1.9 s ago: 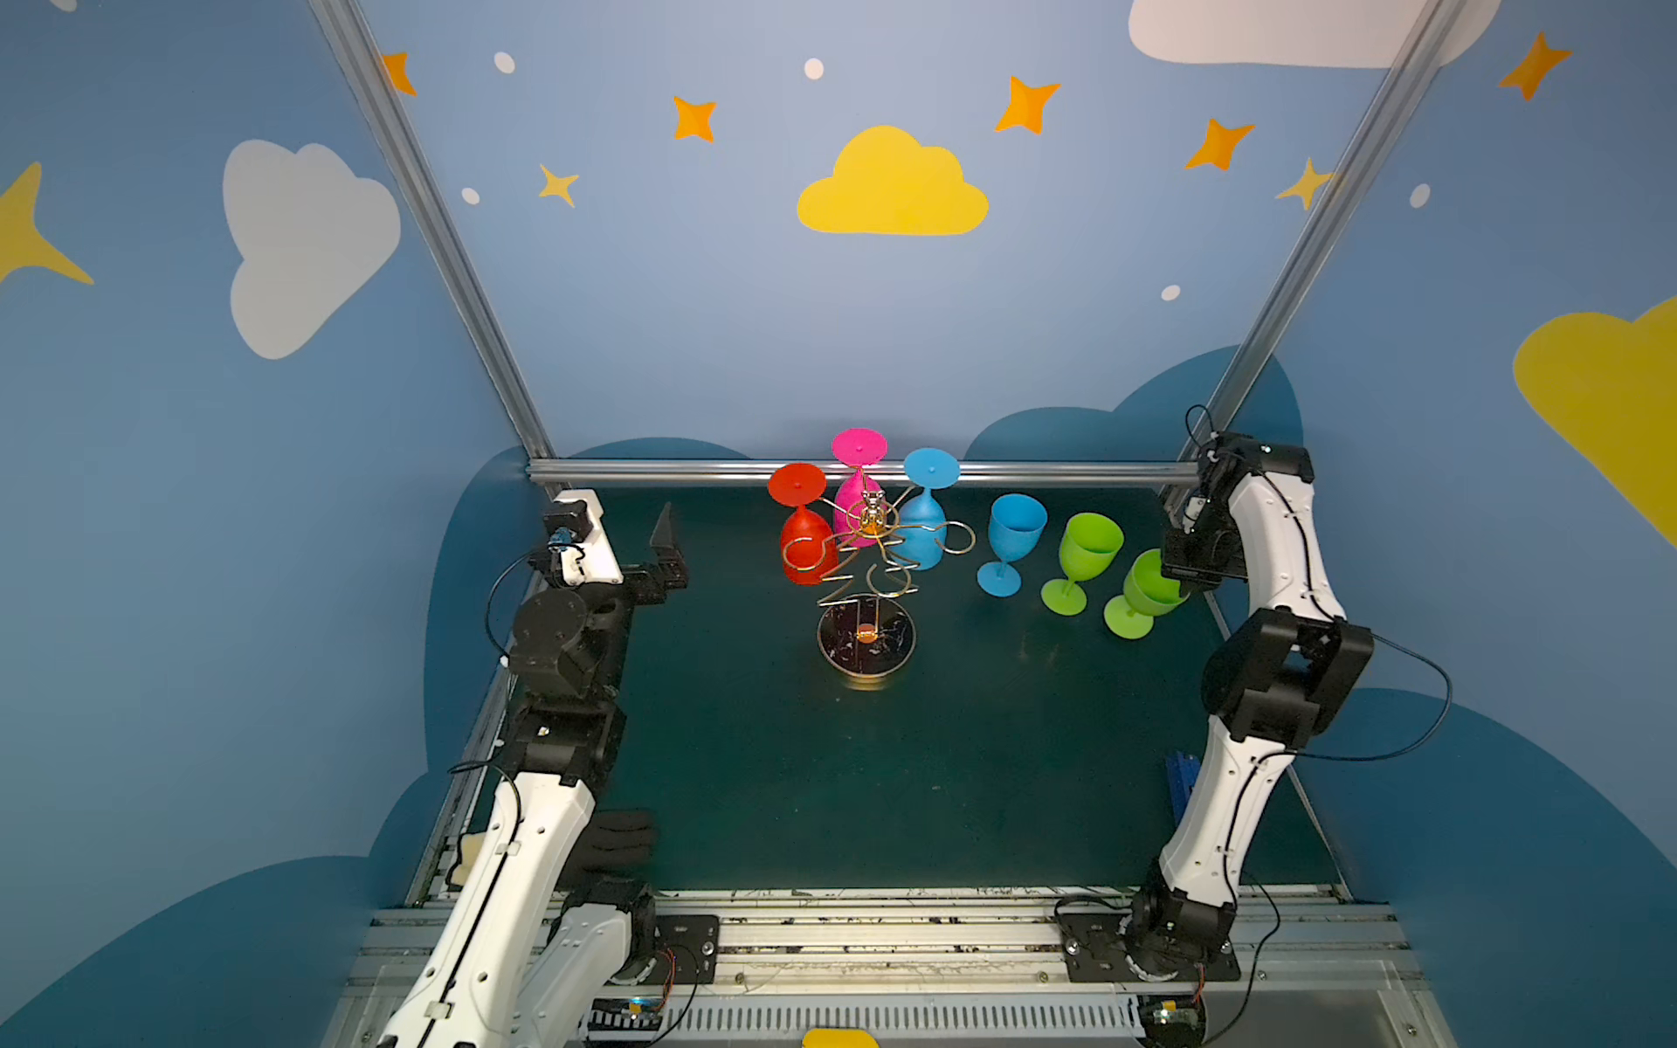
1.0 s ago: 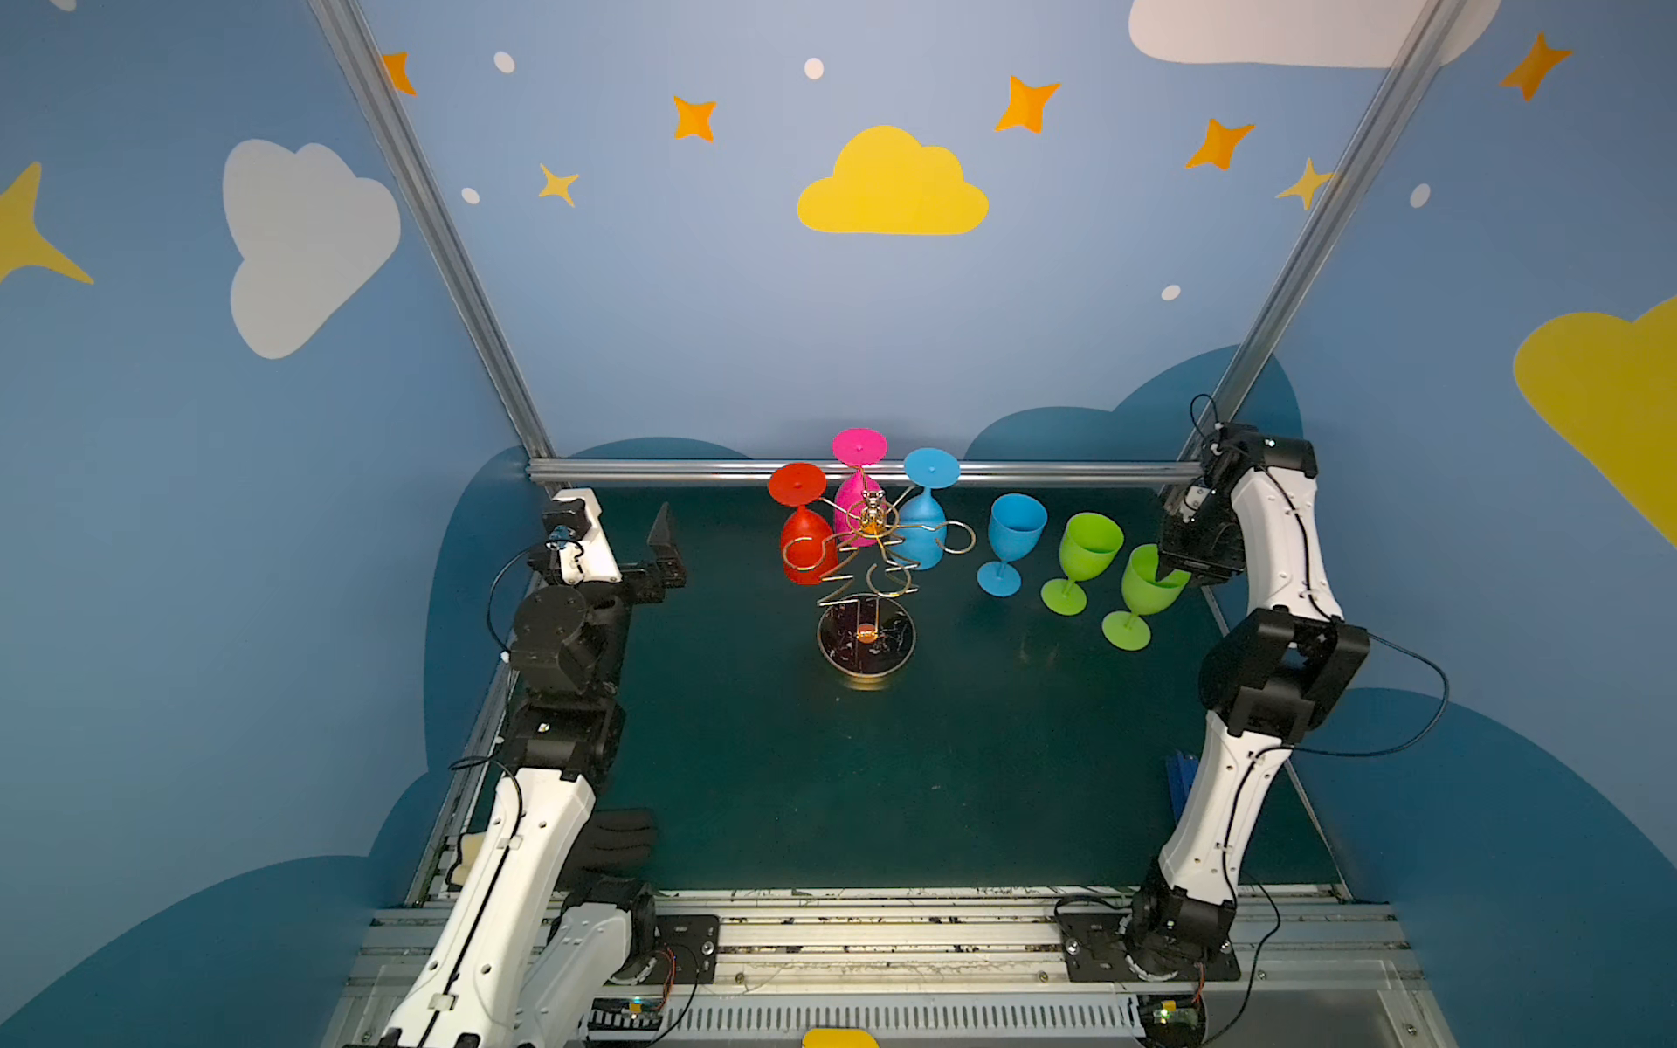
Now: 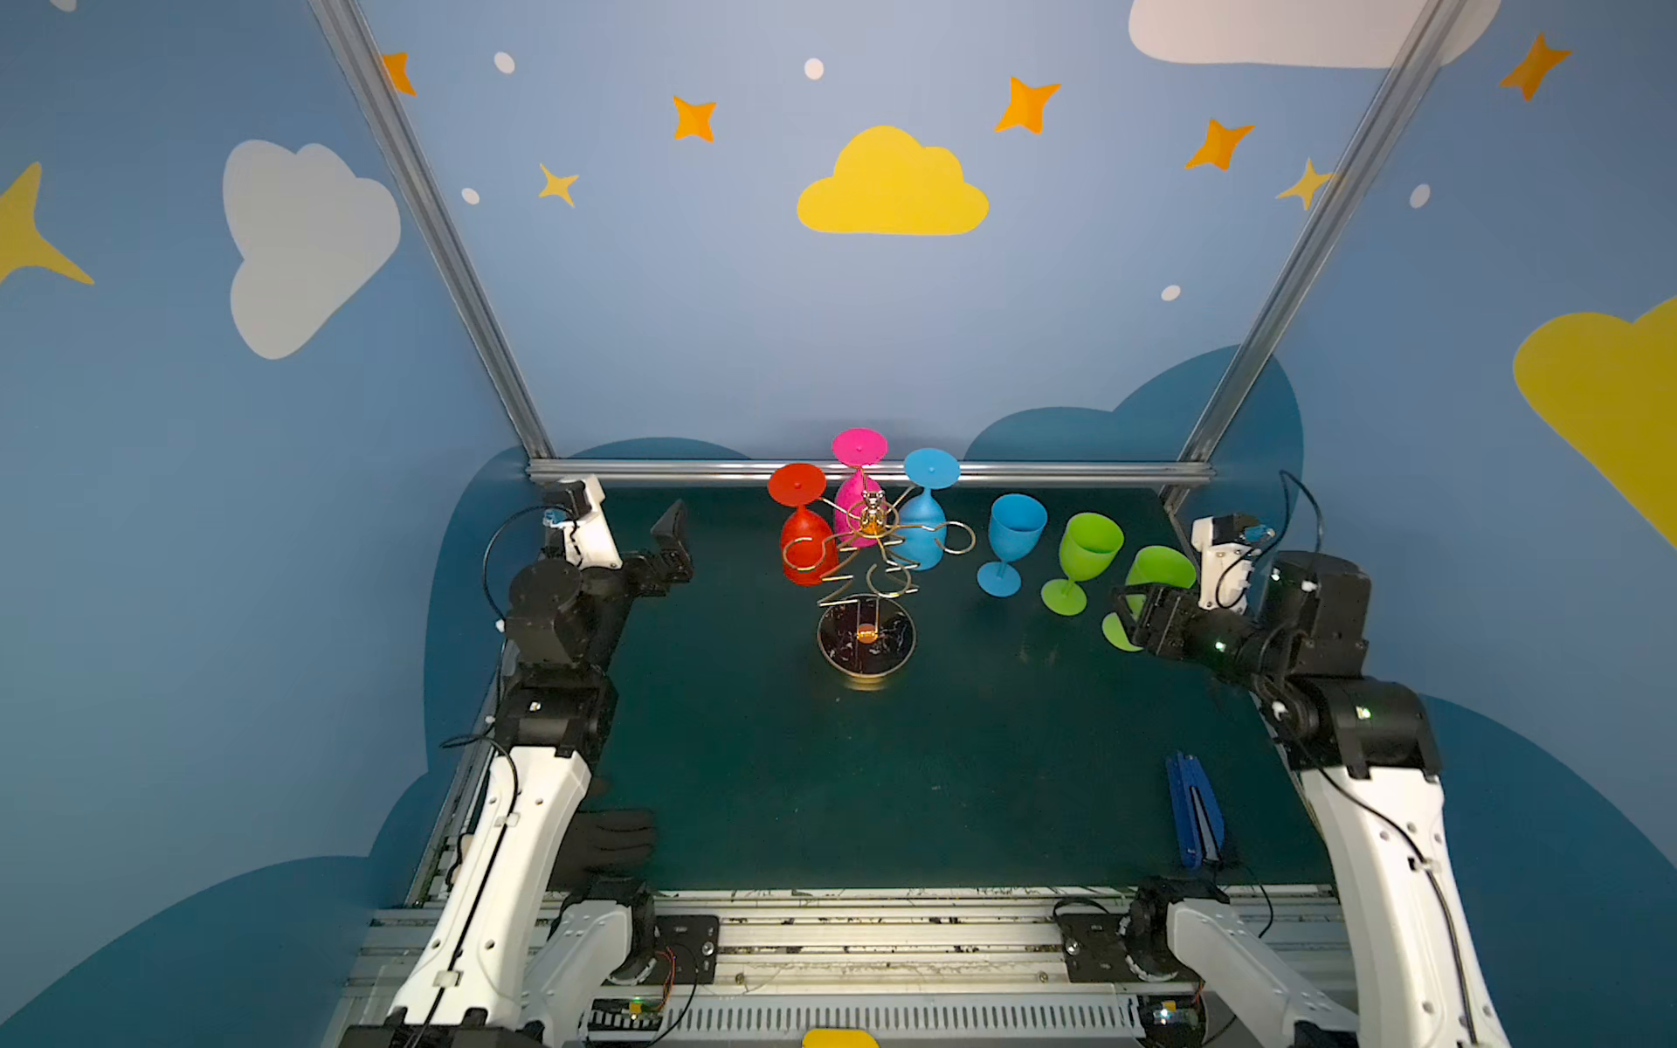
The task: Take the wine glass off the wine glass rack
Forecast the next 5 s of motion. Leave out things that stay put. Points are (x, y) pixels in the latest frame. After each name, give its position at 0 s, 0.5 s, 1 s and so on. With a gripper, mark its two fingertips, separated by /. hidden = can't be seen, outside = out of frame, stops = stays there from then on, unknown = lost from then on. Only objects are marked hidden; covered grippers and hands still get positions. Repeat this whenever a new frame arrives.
left gripper: (681, 498)/(668, 514) (689, 495)/(673, 493) (743, 475)/(735, 485) (781, 476)/(774, 490) (793, 479)/(785, 494) (790, 479)/(785, 487) (785, 475)/(779, 483) (778, 467)/(773, 475) (779, 459)/(774, 467) (781, 454)/(775, 462) (794, 456)/(789, 464)
right gripper: (1121, 592)/(1127, 631) (1043, 624)/(1064, 655) (1007, 635)/(1030, 668) (990, 639)/(1013, 673) stops

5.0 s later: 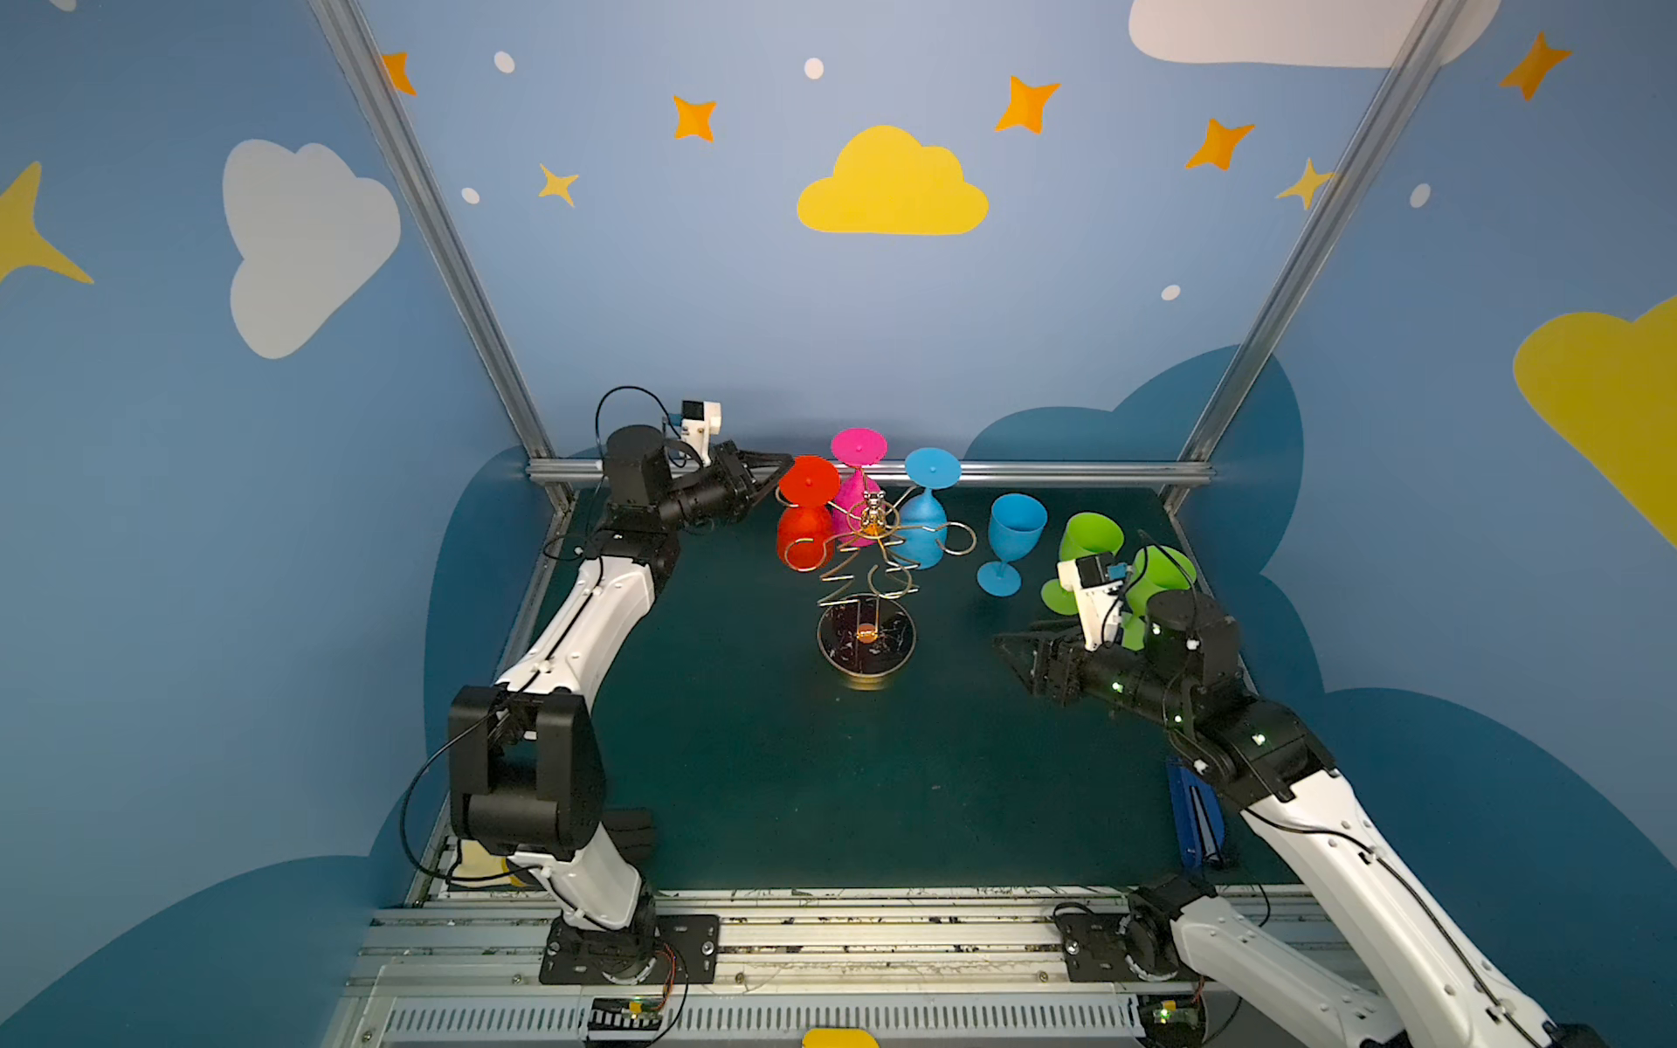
red wine glass: (807, 516) (820, 514) (820, 490) (781, 484) (735, 482) (715, 486) (747, 516) (796, 536) (819, 542) (834, 543) (840, 541)
left gripper: (794, 456)/(789, 464) (810, 453)/(804, 461) (810, 427)/(804, 435) (764, 424)/(758, 432) (706, 422)/(701, 430) (672, 429)/(670, 436) (702, 458)/(699, 466) (758, 467)/(755, 475) (785, 472)/(783, 480) (804, 473)/(802, 481) (814, 470)/(812, 478)
right gripper: (996, 639)/(1017, 673) (998, 639)/(1019, 676) (1001, 642)/(1022, 679) (1001, 642)/(1022, 679) (999, 640)/(1024, 665) (986, 619)/(1022, 594) (945, 604)/(981, 557) (895, 606)/(936, 541) (860, 596)/(900, 533) (829, 595)/(875, 534) (816, 591)/(866, 542)

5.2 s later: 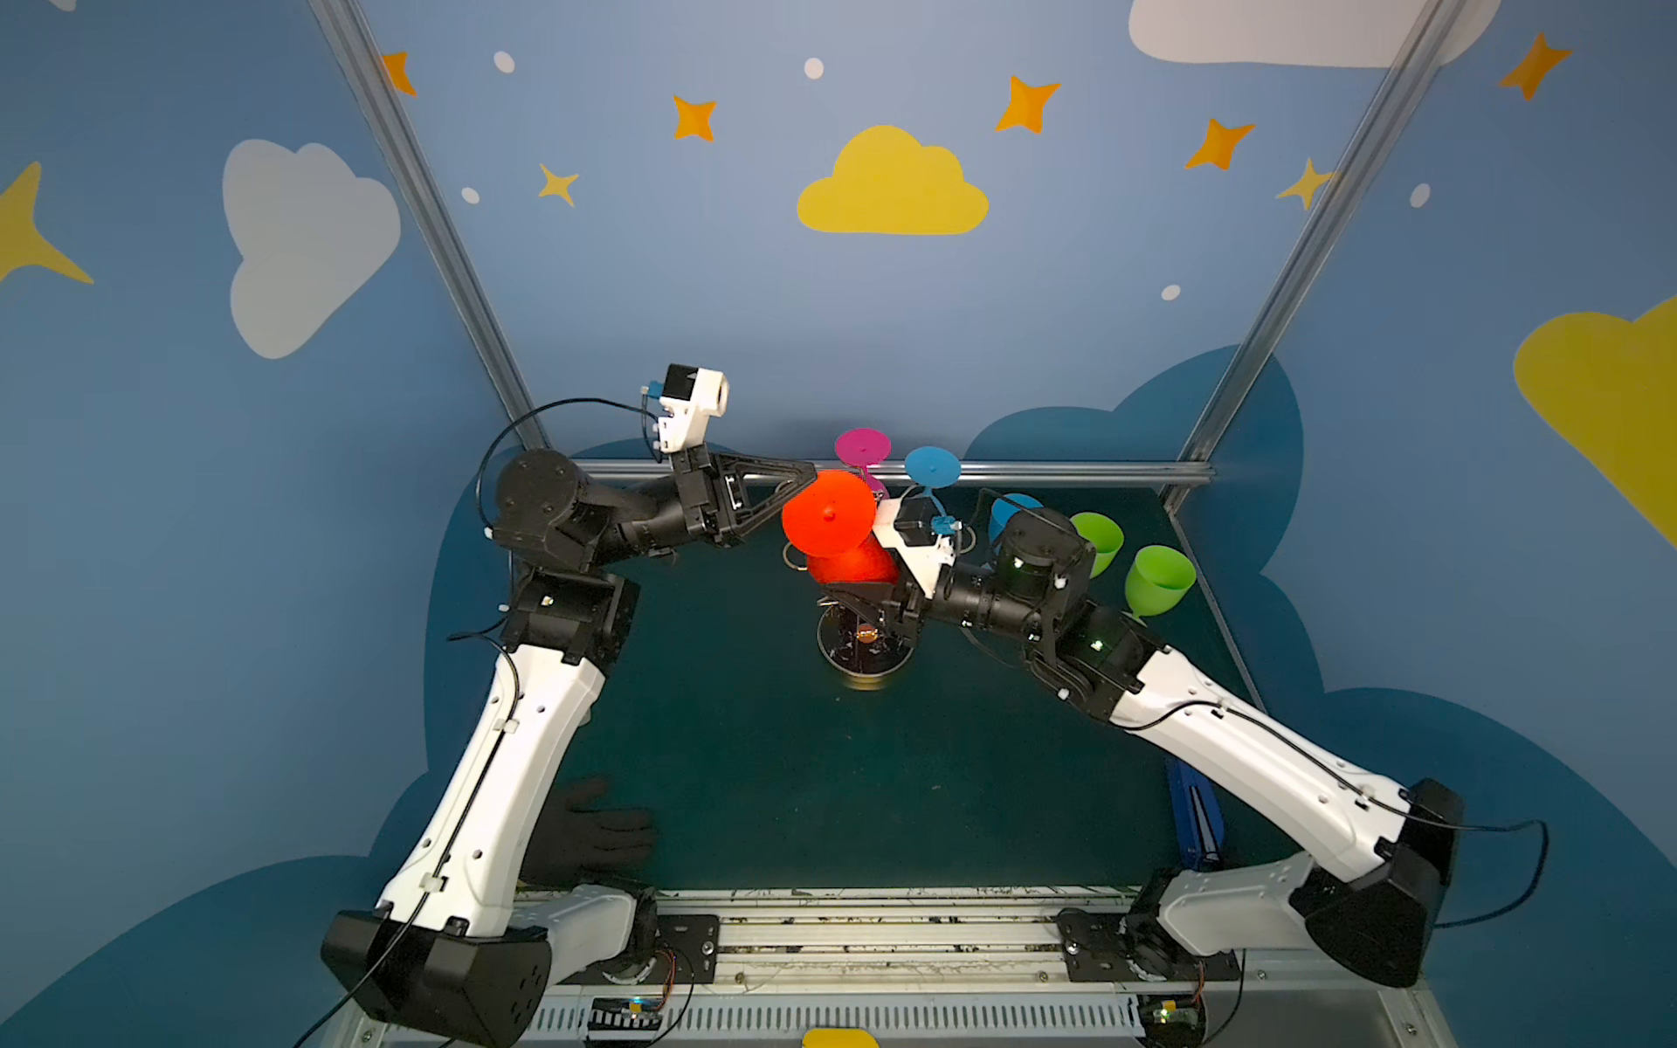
red wine glass: (841, 540) (893, 564) (944, 599) (922, 608) (909, 620) (912, 624) (919, 602) (922, 593) (922, 597) (1007, 613) (1067, 641)
left gripper: (818, 469)/(815, 477) (831, 503)/(811, 490) (860, 562)/(819, 516) (877, 578)/(846, 538) (881, 571)/(857, 543) (864, 557)/(852, 546) (846, 554)/(838, 546) (848, 557)/(841, 549) (853, 566)/(841, 556) (821, 563)/(807, 561) (767, 546)/(752, 554)
right gripper: (815, 587)/(865, 545) (867, 616)/(913, 578) (925, 646)/(965, 617) (901, 654)/(946, 623) (888, 660)/(936, 632) (895, 657)/(945, 624) (974, 654)/(1016, 603) (991, 638)/(1030, 591) (981, 610)/(999, 587) (1063, 631)/(1076, 614) (1113, 659)/(1125, 645)

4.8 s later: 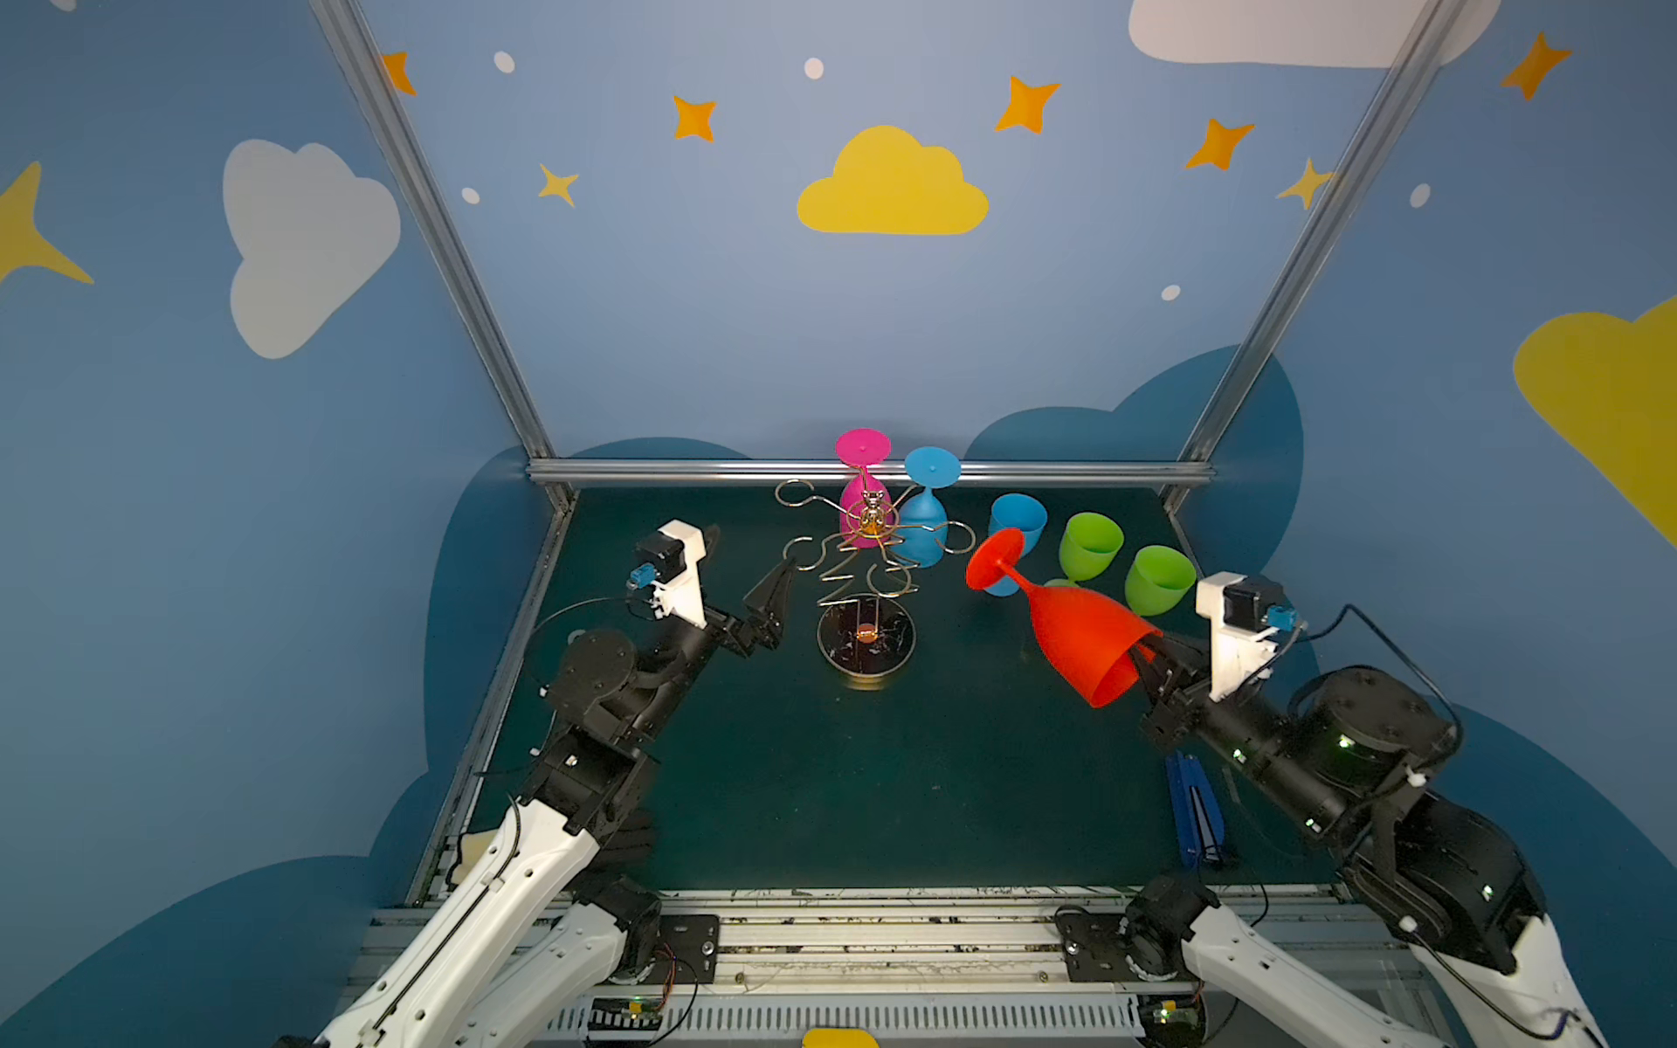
red wine glass: (1077, 626) (1048, 671) (1022, 605) (1013, 601) stops
left gripper: (794, 558)/(778, 563) (713, 521)/(700, 534) (679, 529)/(668, 542) (672, 532)/(659, 545) (668, 532)/(655, 545) stops
right gripper: (1132, 652)/(1145, 637) (1074, 673)/(1085, 660) (1032, 589)/(1043, 600) (1025, 576)/(1036, 588) (1022, 574)/(1037, 589) (1024, 564)/(1041, 578) (1027, 552)/(1045, 565) (995, 525)/(1012, 542) (965, 499)/(979, 514) (935, 472)/(946, 486) (932, 458)/(939, 468)

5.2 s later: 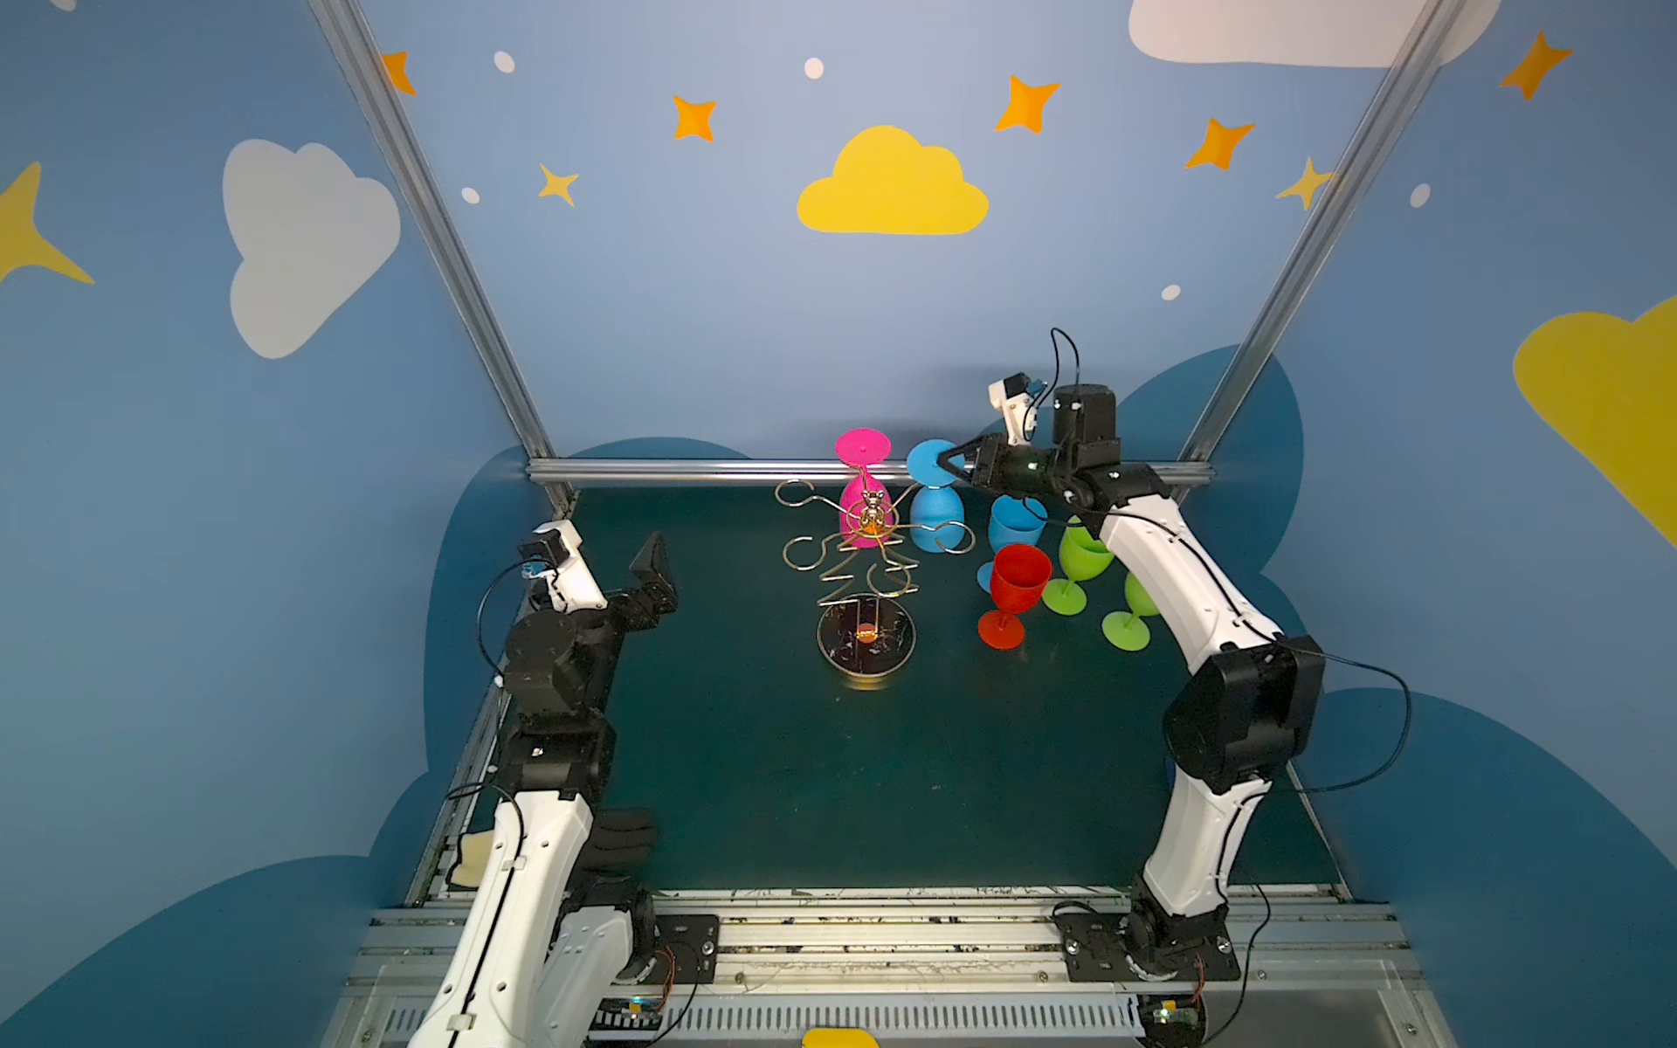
blue wine glass: (935, 498) (943, 477) (941, 482) (928, 494) (935, 507) (983, 500) (1056, 493) (993, 524) (938, 547) (914, 563) (917, 571)
left gripper: (658, 532)/(647, 545) (658, 532)/(647, 545) (658, 532)/(647, 545) (658, 532)/(647, 545) (658, 532)/(647, 545) (670, 538)/(649, 544) (708, 555)/(655, 542) (852, 576)/(820, 548) (900, 587)/(877, 564) (920, 589)/(905, 574) (914, 584)/(907, 579)
right gripper: (935, 456)/(941, 464) (930, 451)/(935, 458) (930, 458)/(935, 464) (920, 469)/(925, 474) (927, 483)/(932, 488) (975, 481)/(981, 487) (1048, 487)/(1056, 493) (988, 540)/(996, 540) (927, 568)/(937, 563) (911, 586)/(924, 568) (933, 595)/(951, 558)

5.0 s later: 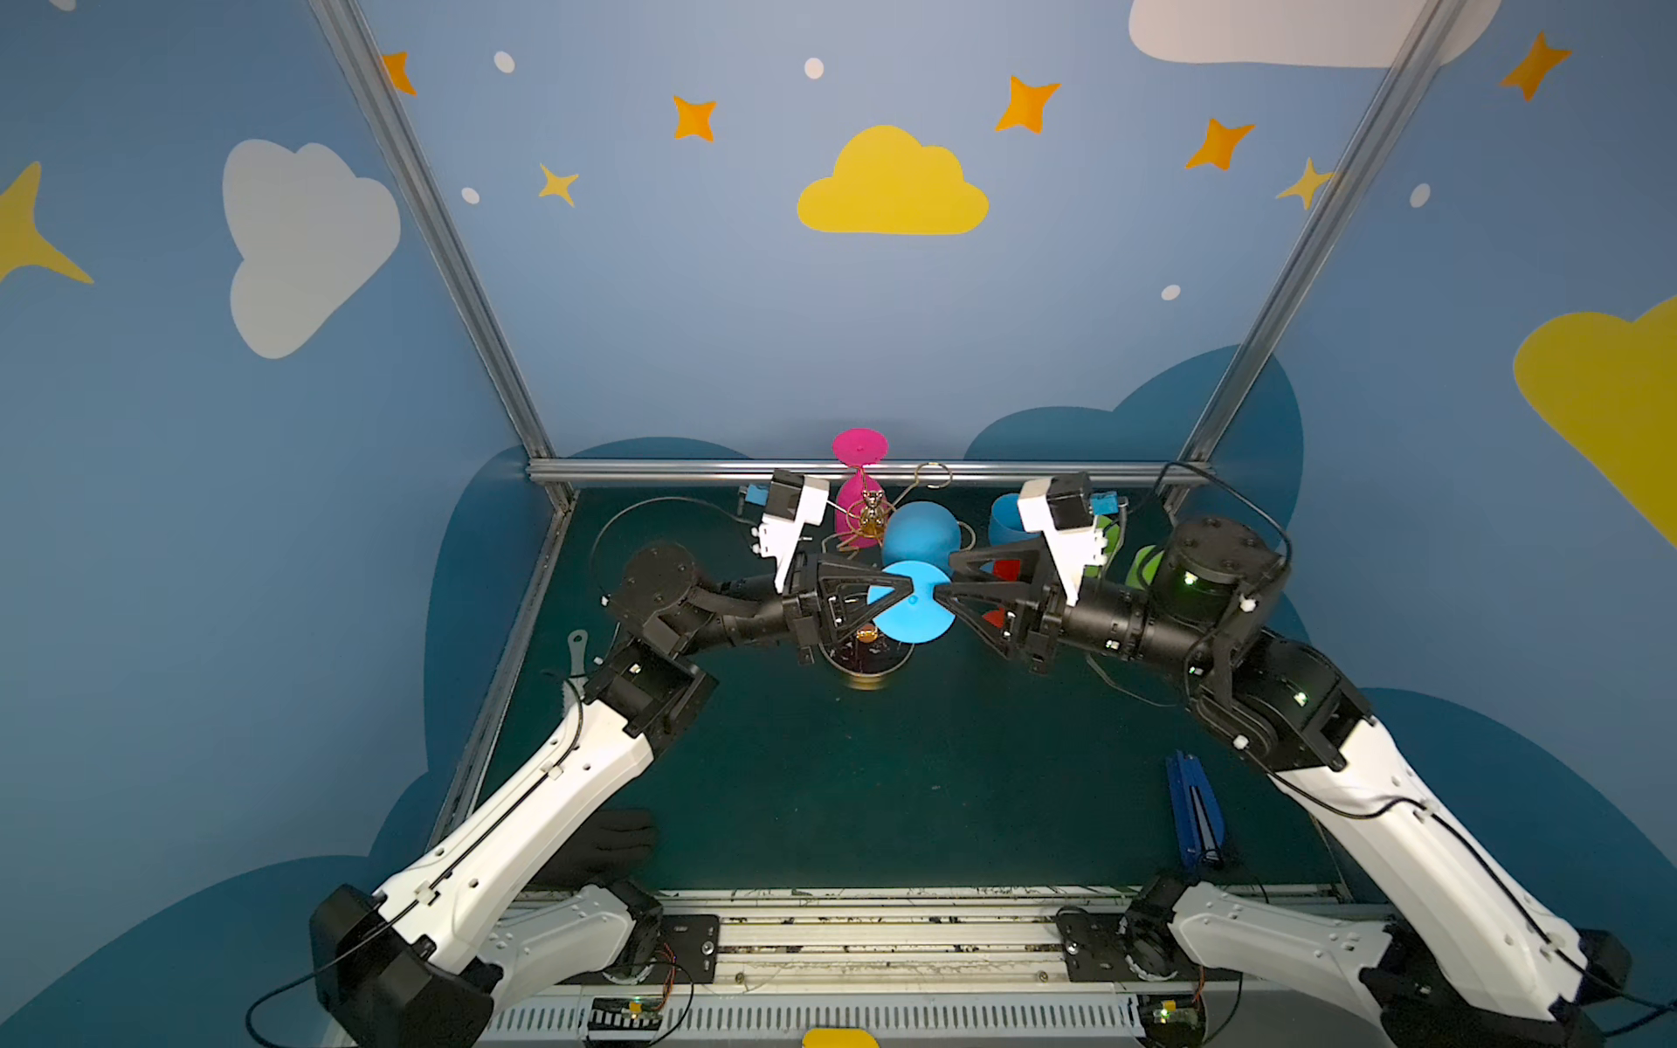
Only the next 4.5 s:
blue wine glass: (917, 571) (908, 560) (908, 558) (909, 556) (908, 551) (915, 556) (923, 567) (928, 589) (928, 616) (928, 642)
left gripper: (914, 584)/(907, 579) (906, 554)/(898, 555) (905, 544)/(897, 546) (906, 538)/(898, 540) (902, 530)/(895, 533) (907, 535)/(899, 538) (902, 537)/(896, 544) (896, 555)/(885, 552) (893, 584)/(871, 558) (889, 613)/(857, 565)
right gripper: (933, 595)/(951, 558) (948, 623)/(984, 591) (931, 617)/(969, 580) (910, 603)/(947, 561) (905, 595)/(944, 551) (907, 598)/(946, 557) (905, 609)/(948, 572) (905, 629)/(950, 594) (907, 650)/(953, 619) (909, 672)/(956, 645)

